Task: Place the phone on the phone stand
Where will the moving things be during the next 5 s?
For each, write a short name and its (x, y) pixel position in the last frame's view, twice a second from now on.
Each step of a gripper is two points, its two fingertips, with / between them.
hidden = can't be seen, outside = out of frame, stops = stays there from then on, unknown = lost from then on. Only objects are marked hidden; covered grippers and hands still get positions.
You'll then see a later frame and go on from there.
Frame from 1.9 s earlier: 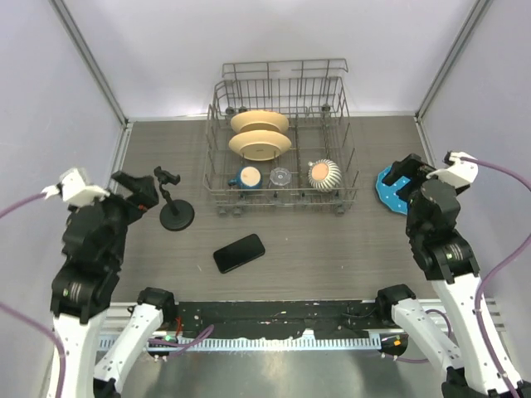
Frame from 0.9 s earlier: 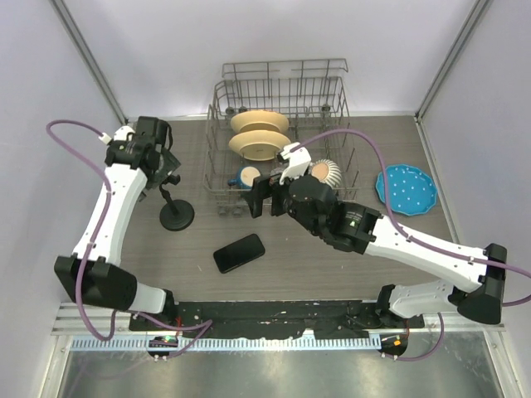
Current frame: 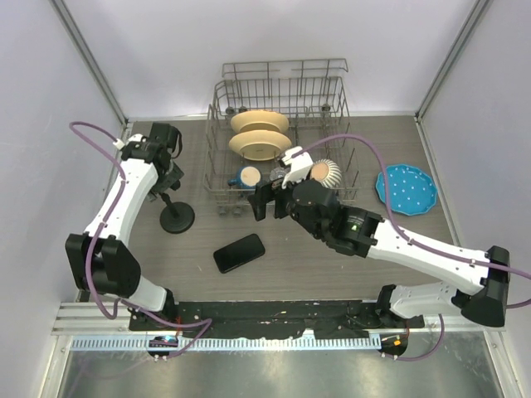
black phone stand: (173, 204) (176, 215) (184, 220) (186, 219) (186, 219) (186, 219) (189, 218) stops
robot's left gripper: (153, 198)/(170, 183) (154, 207)/(168, 202) (151, 202)/(184, 199) (150, 211)/(178, 199) (180, 227)/(192, 203) (180, 213)/(184, 197) (187, 203)/(188, 199) (192, 203)/(194, 199) (166, 218)/(181, 204) (166, 224)/(188, 210) (175, 220)/(191, 209)
robot's right gripper: (250, 197)/(280, 184) (234, 214)/(260, 197) (226, 226)/(248, 204) (208, 225)/(220, 198) (203, 192)/(213, 173) (221, 201)/(233, 184) (224, 207)/(237, 192) (218, 217)/(229, 201) (201, 201)/(216, 193) (188, 183)/(201, 183) (193, 187)/(197, 188)

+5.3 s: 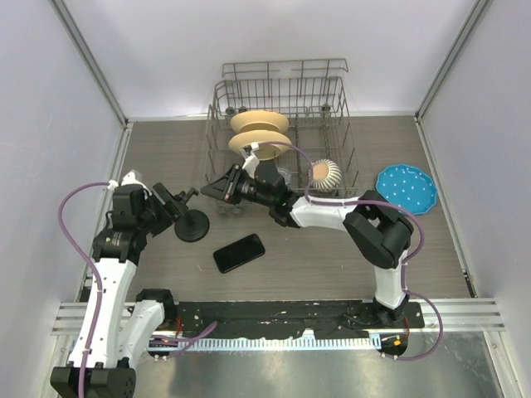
black phone: (239, 253) (239, 253) (239, 253) (239, 253) (239, 253) (239, 253) (239, 253) (239, 253) (239, 253) (241, 256) (247, 266)
black phone stand: (188, 215) (185, 213) (182, 212) (179, 213) (173, 216) stops
robot's left gripper: (169, 219)/(185, 207) (148, 218)/(171, 202) (149, 217)/(176, 201) (146, 220)/(169, 206) (140, 217)/(169, 202) (193, 207)/(218, 204) (219, 224)/(244, 241) (225, 231)/(245, 252) (230, 237)/(247, 258) (234, 240)/(250, 263) (246, 251)/(261, 273)
robot's right gripper: (201, 192)/(203, 193) (196, 203)/(207, 201) (195, 191)/(207, 182) (182, 203)/(190, 197) (197, 215)/(213, 208) (251, 228)/(272, 223) (301, 226)/(322, 224) (305, 228)/(328, 226) (304, 229)/(327, 226) (309, 228)/(331, 226) (304, 231)/(327, 228)

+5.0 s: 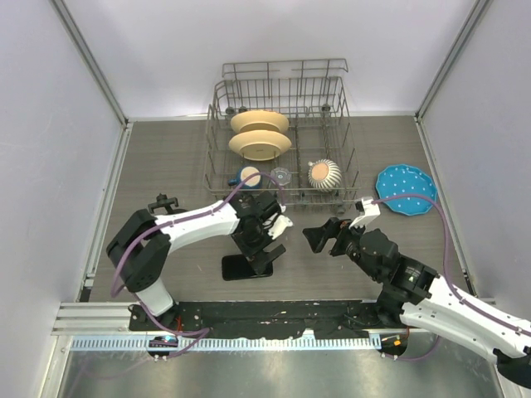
robot's left gripper: (246, 252)/(261, 273) (248, 255)/(261, 280) (246, 250)/(259, 276) (247, 245)/(263, 269) (247, 250)/(263, 273) (254, 253)/(262, 266) (255, 241)/(264, 253) (232, 222)/(244, 225) (215, 233)/(221, 231) (221, 249)/(224, 248) (234, 259)/(241, 257)
robot's right gripper: (304, 231)/(327, 228) (301, 231)/(324, 228) (306, 228)/(328, 226) (304, 230)/(327, 227) (303, 230)/(326, 227) (306, 234)/(331, 235) (305, 234)/(328, 240) (276, 253)/(293, 252) (274, 255)/(287, 254) (277, 255)/(290, 256) (270, 272)/(284, 274)

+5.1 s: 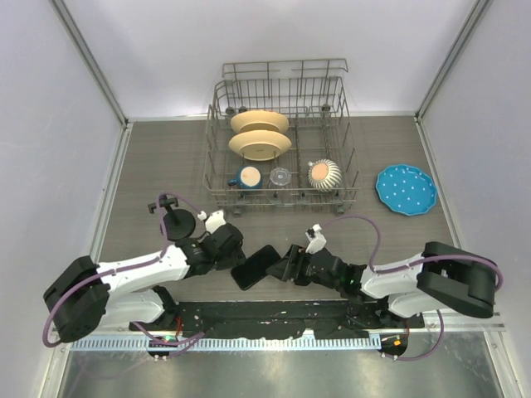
black phone: (256, 267) (252, 265) (252, 265) (252, 265) (253, 265) (254, 265) (253, 265) (255, 263) (262, 258) (275, 259) (272, 274)
robot's left gripper: (232, 259)/(244, 256) (232, 239)/(260, 240) (238, 250)/(265, 264) (239, 254)/(264, 269) (242, 260)/(265, 273) (245, 262)/(264, 273) (245, 261)/(265, 270) (247, 262)/(266, 269) (247, 253)/(271, 262) (240, 224)/(262, 238) (261, 250)/(273, 266)
robot's right gripper: (268, 270)/(281, 273) (263, 244)/(274, 250) (298, 234)/(312, 236) (305, 246)/(323, 249) (305, 247)/(323, 251) (301, 254)/(319, 258) (291, 255)/(301, 263) (263, 253)/(269, 257) (268, 246)/(270, 246) (272, 247)/(274, 244) (271, 271)/(272, 268)

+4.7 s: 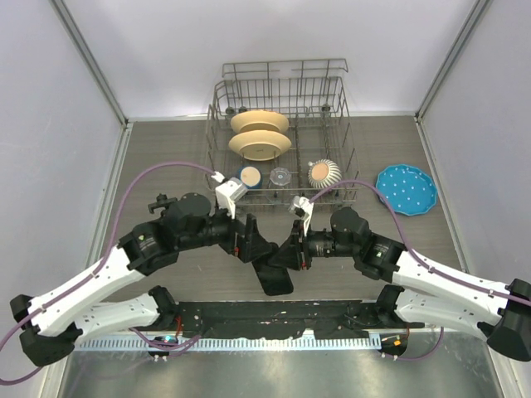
black phone: (271, 269) (273, 277) (269, 271) (253, 231) (260, 223) (264, 219) (269, 218) (266, 238) (263, 260) (259, 266) (258, 263)
robot's left gripper: (251, 232)/(272, 248) (265, 260)/(271, 275) (263, 264)/(264, 266) (240, 228)/(242, 230) (246, 222)/(248, 223) (250, 220)/(251, 221) (238, 217)/(253, 225) (207, 211)/(231, 219) (254, 245)/(269, 264) (264, 269)/(265, 272) (263, 264)/(264, 266)
robot's right gripper: (269, 260)/(270, 257) (273, 274)/(273, 270) (270, 272)/(272, 256) (272, 257)/(279, 245) (273, 236)/(273, 229) (275, 226)/(275, 223) (277, 226)/(277, 224) (280, 237)/(281, 234) (277, 260)/(277, 257) (275, 265)/(275, 261) (268, 250)/(267, 246)

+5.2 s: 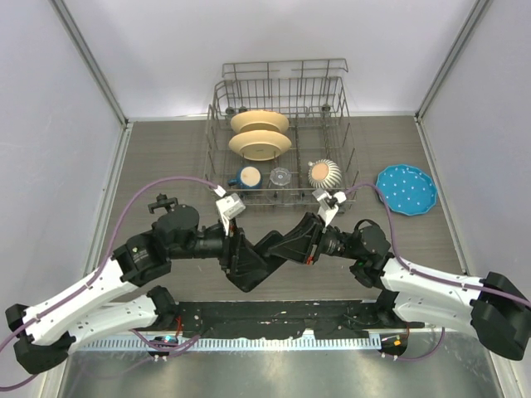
black phone: (258, 261) (278, 244) (279, 247) (280, 246) (281, 245) (281, 245) (282, 247) (281, 246) (278, 247) (279, 250) (286, 250)
black phone stand: (173, 216) (173, 216) (173, 216) (173, 216) (173, 216) (173, 216) (179, 223) (193, 227) (209, 231) (236, 234) (241, 231)
robot's left gripper: (260, 253)/(266, 263) (180, 214)/(210, 208) (171, 227)/(188, 203) (171, 228)/(169, 204) (168, 209)/(162, 191) (161, 202)/(158, 194) (168, 210)/(165, 201) (191, 212)/(188, 203) (200, 216)/(197, 207) (237, 217)/(234, 207) (238, 231)/(231, 208)
robot's right gripper: (269, 248)/(268, 245) (287, 235)/(289, 233) (288, 239)/(289, 237) (289, 238)/(291, 236) (290, 238)/(292, 236) (290, 238)/(292, 236) (290, 239)/(292, 237) (289, 238)/(291, 236) (283, 240)/(285, 238) (286, 240)/(288, 238) (291, 244)/(294, 241)

